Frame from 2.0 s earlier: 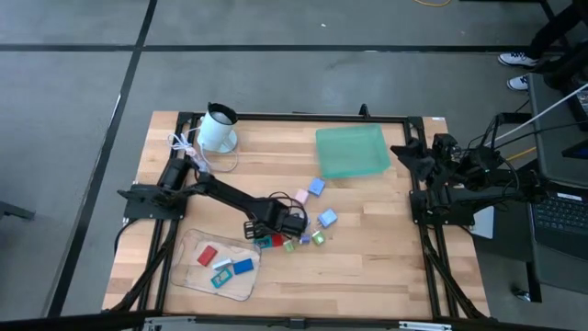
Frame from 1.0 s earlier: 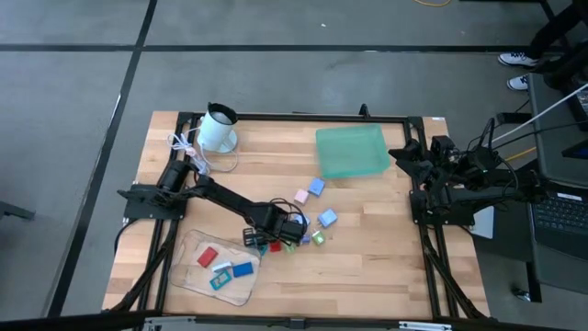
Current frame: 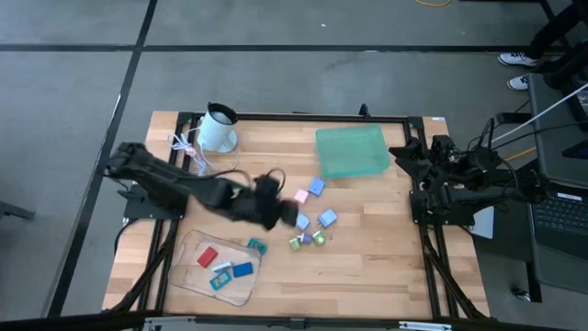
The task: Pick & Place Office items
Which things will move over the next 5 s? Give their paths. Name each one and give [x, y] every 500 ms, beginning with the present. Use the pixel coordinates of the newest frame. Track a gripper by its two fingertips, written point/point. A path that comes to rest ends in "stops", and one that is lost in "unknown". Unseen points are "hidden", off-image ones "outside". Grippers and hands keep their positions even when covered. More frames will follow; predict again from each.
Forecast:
robot's left gripper: [290, 206]/[297, 208] [238, 275]/[246, 281] [228, 274]/[244, 282] [245, 232]/[261, 241] [251, 219]/[268, 229] [243, 237]/[262, 246] [251, 247]/[270, 256] [259, 250]/[278, 258] [246, 239]/[266, 249] [248, 244]/[267, 253] [249, 245]/[265, 252]

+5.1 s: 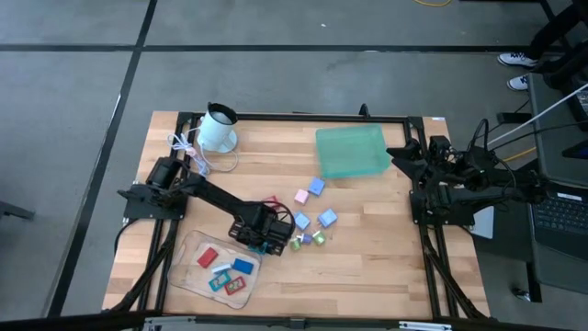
teal eraser: [258, 246] hidden hidden hidden hidden hidden [238, 290] stops
robot's left gripper: [250, 245]/[265, 251] [265, 221]/[280, 225] [256, 247]/[265, 256] [237, 283]/[248, 295] [234, 290]/[248, 301] [229, 290]/[246, 302] [257, 248]/[271, 253] [278, 174]/[292, 177] [298, 137]/[308, 144] [285, 139]/[293, 147] [283, 125]/[288, 134]
robot's right gripper: [392, 160]/[387, 150] [392, 158]/[387, 149] [392, 157]/[388, 148] [392, 156]/[388, 146] [392, 156]/[388, 147] [392, 156]/[388, 147] [404, 126]/[404, 123] [356, 145]/[363, 136] [328, 150]/[337, 138] [323, 181]/[333, 170] [321, 224]/[334, 219]

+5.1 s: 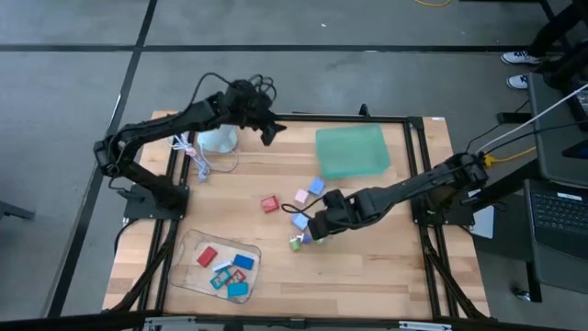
green pencil sharpener: [319, 237] hidden hidden hidden hidden hidden hidden hidden hidden [335, 147] [335, 147]
robot's left gripper: [282, 119]/[286, 128] [278, 112]/[282, 118] [278, 122]/[282, 129] [277, 124]/[281, 130] [277, 115]/[280, 122] [278, 102]/[280, 109] [278, 118]/[281, 123] [284, 120]/[287, 125] [290, 144]/[292, 151] [287, 171]/[285, 182] [287, 222]/[277, 231]
robot's right gripper: [321, 229]/[335, 223] [316, 241]/[329, 234] [316, 246]/[328, 238] [315, 239]/[322, 235] [305, 198]/[312, 196] [329, 145]/[337, 145] [347, 140]/[355, 139] [347, 149]/[358, 148] [338, 140]/[353, 137] [337, 112]/[351, 110] [337, 110]/[351, 107]

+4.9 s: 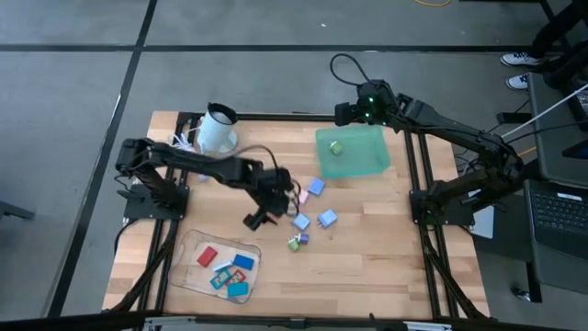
green pencil sharpener: [293, 244] [293, 244] [293, 244] hidden hidden [332, 189] [335, 169] [339, 154] [344, 156] stops
purple pencil sharpener: [302, 238] [302, 238] [302, 238] [305, 237] hidden [313, 228] stops
robot's left gripper: [286, 214]/[278, 224] [296, 233]/[286, 241] [300, 240]/[291, 247] [299, 244]/[290, 251] [303, 235]/[298, 240] [330, 203]/[326, 210] [341, 151]/[340, 157] [343, 147]/[343, 157] [324, 140]/[326, 151] [277, 148]/[282, 163] [271, 179]/[278, 196]
robot's right gripper: [337, 110]/[351, 107] [337, 109]/[351, 107] [338, 108]/[352, 106] [338, 107]/[352, 104] [331, 98]/[343, 96] [347, 66]/[355, 65] [357, 62]/[363, 61] [356, 65]/[362, 64] [356, 65]/[362, 64] [353, 71]/[358, 67] [350, 78]/[355, 72]

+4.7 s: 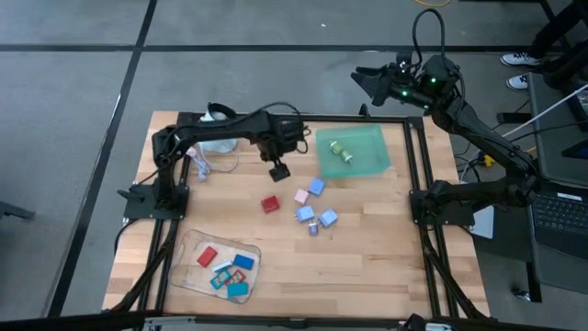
green pencil sharpener: [346, 157] [346, 157] [346, 157] [346, 157] [346, 157] [346, 157] [346, 157] [346, 157] [328, 167] stops
red pencil sharpener: [270, 204] [270, 204] [270, 205] [271, 206] hidden [313, 122] [344, 134] [352, 132] [368, 154] stops
robot's left gripper: [271, 157]/[279, 173] [271, 192]/[277, 210] [265, 196]/[273, 212] [266, 205]/[273, 216] [292, 180]/[298, 186] [315, 128]/[319, 131] [344, 137]/[347, 141] [351, 136]/[355, 140] [356, 137]/[362, 143] [348, 88]/[349, 95] [284, 72]/[289, 86]
robot's right gripper: [352, 74]/[357, 69] [350, 80]/[355, 74] [349, 83]/[354, 77] [350, 82]/[355, 76] [350, 80]/[355, 75] [350, 79]/[355, 74] [350, 79]/[355, 75] [350, 80]/[355, 76] [349, 81]/[354, 76] [343, 93]/[346, 86] [336, 97]/[339, 86]

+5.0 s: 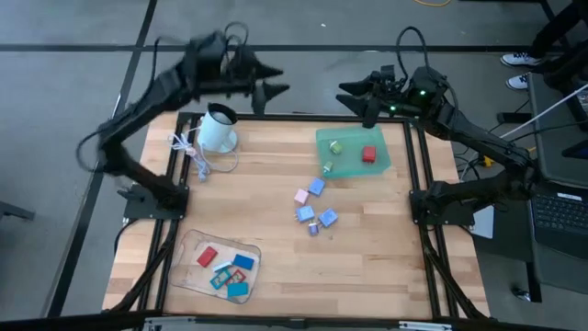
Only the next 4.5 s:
robot's left gripper: [284, 72]/[289, 86] [262, 142]/[268, 147] [262, 150]/[268, 155] [267, 163]/[270, 171] [268, 169]/[269, 177] stops
robot's right gripper: [336, 97]/[339, 86] [322, 152]/[330, 139] [312, 197]/[324, 188] [310, 220]/[325, 217] [310, 224]/[326, 223] [309, 228]/[325, 227] [305, 223]/[319, 222] [309, 236]/[322, 234] [307, 228]/[319, 227] [309, 227]/[316, 226]

